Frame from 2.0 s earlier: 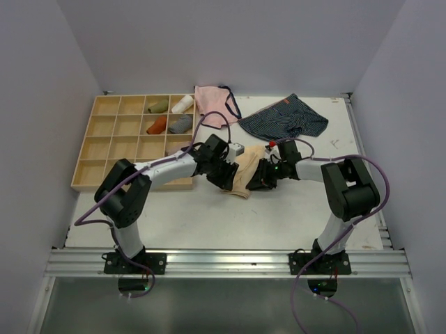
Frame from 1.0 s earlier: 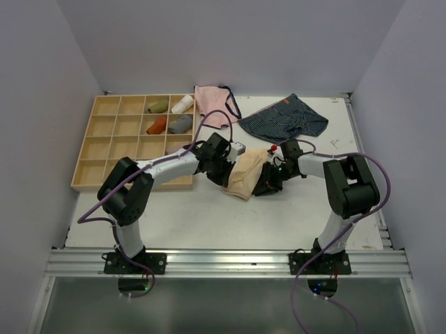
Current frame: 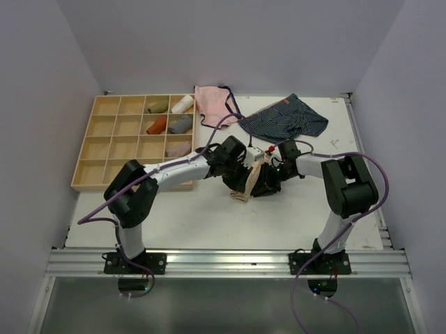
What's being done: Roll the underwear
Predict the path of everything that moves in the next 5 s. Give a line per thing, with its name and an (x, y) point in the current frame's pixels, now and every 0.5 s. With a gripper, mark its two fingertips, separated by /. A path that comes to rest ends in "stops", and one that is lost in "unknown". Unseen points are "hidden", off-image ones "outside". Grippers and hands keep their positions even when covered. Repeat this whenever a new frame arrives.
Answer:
robot's left gripper: (244, 190)/(244, 191) (244, 194)/(248, 197) (241, 194)/(250, 205) (239, 195)/(246, 208) (238, 195)/(245, 209) (238, 195)/(244, 208) (238, 195)/(244, 208) (237, 195)/(244, 207) (237, 195)/(244, 207) (235, 191)/(243, 206) (237, 147)/(248, 164)
robot's right gripper: (251, 194)/(253, 195) (250, 193)/(253, 195) (267, 164)/(271, 166) (257, 161)/(266, 166) (255, 161)/(263, 166) (256, 158)/(261, 161) (258, 159)/(258, 159) (265, 155)/(265, 155) (267, 163)/(267, 163) (265, 157)/(267, 158) (264, 139)/(272, 139)

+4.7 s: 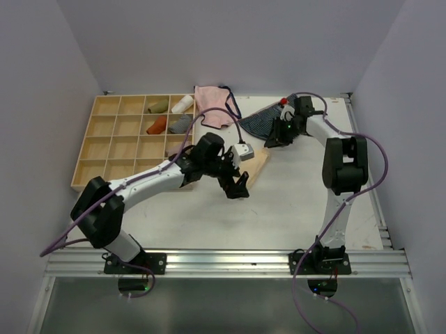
beige underwear: (249, 173) (249, 173) (249, 173) (245, 175) (244, 175) (244, 175) (243, 175) (242, 172) (241, 171) stops
robot's left gripper: (241, 176)/(249, 194) (211, 130)/(227, 141) (195, 125)/(213, 131) (195, 130)/(213, 136) (198, 129)/(214, 137) (198, 121)/(214, 132) (199, 121)/(214, 134) (202, 139)/(212, 157) (224, 171)/(222, 192) (235, 184)/(229, 200) (237, 185)/(231, 200)
robot's right gripper: (265, 146)/(268, 147) (258, 145)/(265, 146) (227, 177)/(230, 180) (231, 186)/(235, 188) (233, 169)/(236, 170) (231, 166)/(234, 169) (233, 155)/(235, 157) (234, 150)/(237, 151) (240, 187)/(242, 188) (239, 186)/(240, 187) (239, 179)/(240, 180)

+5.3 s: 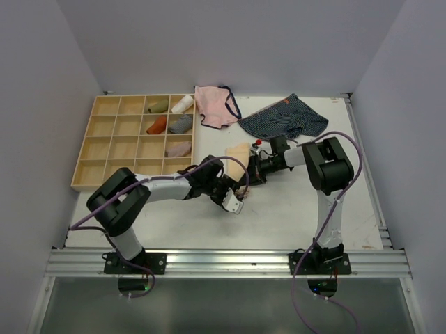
beige underwear: (239, 169) (238, 168) (237, 169) (236, 169) (234, 172) (231, 173) (221, 172) (219, 172) (213, 175) (211, 181) (211, 184)
robot's left gripper: (238, 187)/(233, 199) (238, 192)/(237, 193) (237, 193)/(237, 195) (236, 189)/(235, 190) (232, 191)/(232, 191) (231, 190)/(231, 191) (225, 190)/(225, 191) (216, 162)/(218, 165) (172, 113)/(179, 120) (185, 167)/(187, 179) (204, 194)/(201, 207)
robot's right gripper: (238, 185)/(239, 185) (238, 182)/(240, 185) (268, 154)/(276, 149) (254, 195)/(256, 179) (239, 201)/(239, 184) (231, 197)/(231, 182) (228, 194)/(227, 191) (223, 195)/(223, 193) (213, 196)/(213, 194) (209, 200)/(210, 200) (209, 202)/(210, 202)

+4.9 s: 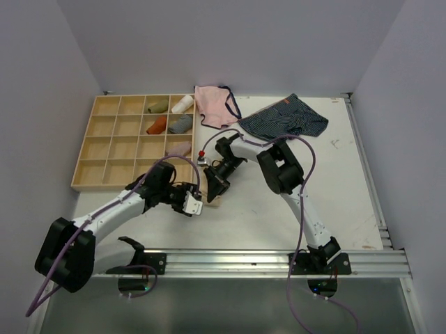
beige underwear: (211, 184) (212, 183) (212, 183) (213, 183) (213, 183) (213, 183) (215, 181) (222, 177) (220, 178) (218, 183) (218, 185)
robot's left gripper: (201, 193)/(198, 207) (211, 193)/(207, 206) (212, 191)/(209, 203) (206, 191)/(203, 205) (206, 197)/(203, 210) (208, 194)/(205, 207) (209, 196)/(208, 199) (214, 192)/(214, 192) (216, 190)/(216, 190) (215, 197)/(215, 198) (213, 197)/(214, 198)
robot's right gripper: (209, 202)/(210, 202) (209, 202)/(210, 202) (210, 201)/(211, 201) (210, 201)/(211, 202) (210, 201)/(211, 201) (210, 201)/(211, 201) (212, 199)/(213, 200) (244, 168)/(248, 169) (235, 184)/(238, 176) (222, 198)/(222, 185) (220, 199)/(220, 198)

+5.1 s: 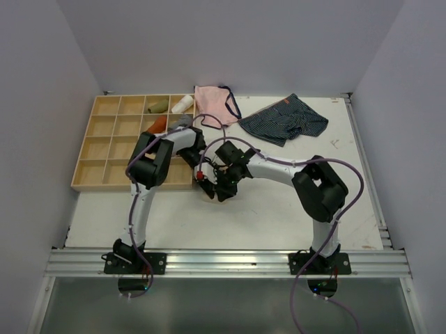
beige underwear: (217, 186) (214, 191) (214, 189) (215, 188) (216, 187) (221, 185) (223, 184) (221, 186) (219, 190) (217, 196) (217, 205)
robot's left gripper: (212, 196)/(214, 197) (199, 129)/(203, 135) (188, 150)/(190, 164) (206, 191)/(203, 207) (211, 197)/(210, 200) (215, 199)/(215, 200) (219, 191)/(219, 192) (218, 194)/(219, 195) (216, 194)/(217, 195) (214, 159)/(215, 166) (169, 90)/(183, 107)
robot's right gripper: (219, 199)/(219, 198) (217, 204)/(217, 202) (218, 201)/(218, 201) (217, 201)/(218, 201) (218, 201)/(219, 201) (245, 165)/(249, 162) (249, 189)/(252, 180) (226, 203)/(226, 188) (223, 194)/(223, 192) (221, 201)/(221, 199) (221, 208)/(221, 208)

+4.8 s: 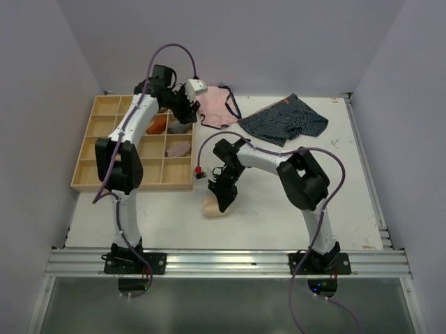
beige underwear: (217, 205) (217, 205) (217, 205) (221, 205) (228, 204) (231, 203) (231, 203) (227, 201) (223, 199) stops
robot's left gripper: (192, 110)/(197, 121) (172, 103)/(183, 127) (210, 192)/(207, 210) (215, 205)/(214, 211) (226, 207)/(224, 210) (229, 204)/(228, 205) (227, 204)/(227, 205) (221, 192)/(222, 195) (178, 105)/(189, 117) (199, 176)/(199, 198) (218, 191)/(215, 211)
robot's right gripper: (222, 210)/(222, 208) (220, 208)/(221, 208) (220, 207)/(221, 208) (220, 207)/(221, 208) (245, 176)/(247, 172) (247, 202)/(247, 191) (234, 211)/(232, 199) (229, 205)/(228, 198) (226, 202)/(226, 196) (225, 201)/(225, 198) (225, 203)/(226, 202)

